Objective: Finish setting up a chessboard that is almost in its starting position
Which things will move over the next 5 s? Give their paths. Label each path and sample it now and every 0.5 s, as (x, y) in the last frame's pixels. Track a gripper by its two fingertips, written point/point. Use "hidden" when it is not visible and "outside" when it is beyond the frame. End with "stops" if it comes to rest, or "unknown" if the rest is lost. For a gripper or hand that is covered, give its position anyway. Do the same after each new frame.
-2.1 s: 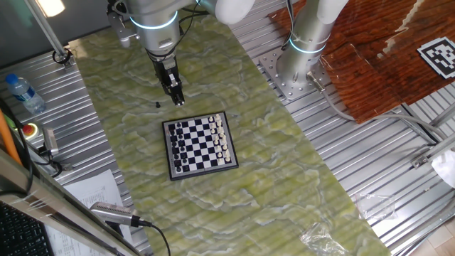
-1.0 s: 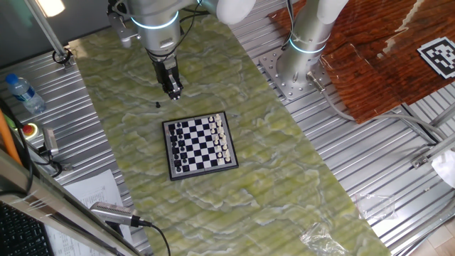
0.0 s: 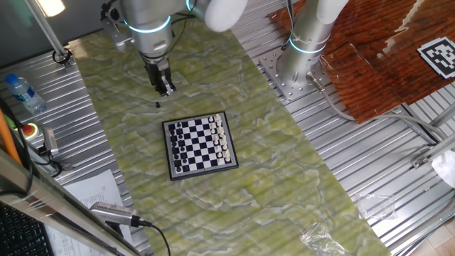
gripper: (164, 96)/(164, 96) (153, 99)/(153, 99) (152, 101)/(152, 101) (156, 107)/(152, 104) (156, 105)/(152, 102) (156, 104)/(152, 101) (158, 105)/(154, 102) (159, 105)/(155, 102) stops

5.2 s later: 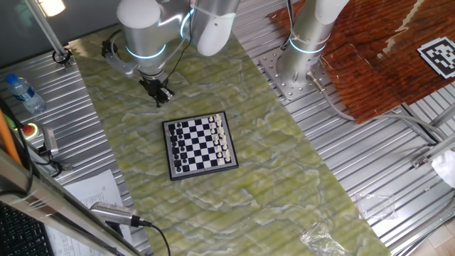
black chess piece: (158, 105) (157, 103) (154, 101) (153, 102) (156, 108) (160, 115) (163, 119) (165, 122) (168, 123) (170, 124) (171, 126)
gripper: (162, 104)/(158, 101) (160, 103)/(158, 102) (156, 99)/(154, 98) (155, 101)/(154, 100) (159, 107)/(157, 106) (165, 116)/(163, 115) (166, 118)/(164, 117) (168, 119)/(166, 119) (169, 122)/(168, 121) stops

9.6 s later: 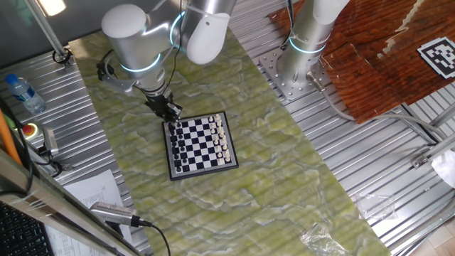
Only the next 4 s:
gripper: (173, 123)/(168, 121) (166, 120)/(162, 118) (159, 104)/(157, 103) (151, 87)/(151, 87) (149, 77)/(149, 77) (149, 71)/(149, 71) (150, 75)/(150, 75) stops

